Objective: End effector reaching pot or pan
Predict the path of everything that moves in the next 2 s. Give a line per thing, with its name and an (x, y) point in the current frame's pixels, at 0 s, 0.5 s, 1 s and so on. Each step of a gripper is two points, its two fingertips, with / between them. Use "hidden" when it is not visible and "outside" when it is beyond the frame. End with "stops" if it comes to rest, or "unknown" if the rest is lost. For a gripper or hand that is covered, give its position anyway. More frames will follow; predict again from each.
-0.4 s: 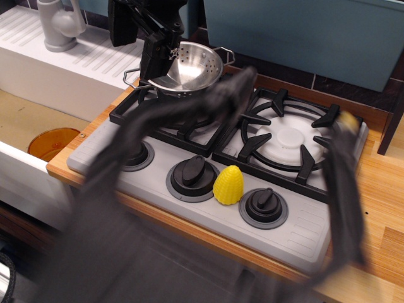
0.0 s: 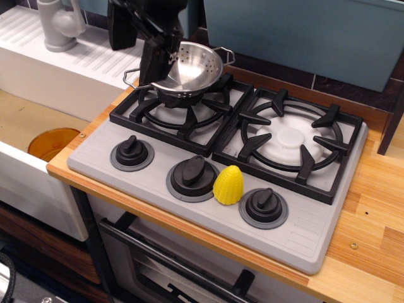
left gripper: (121, 49)/(150, 83) (163, 23)/(193, 57) (175, 35)/(207, 68) (186, 63)/(218, 97) (191, 82)/(224, 116)

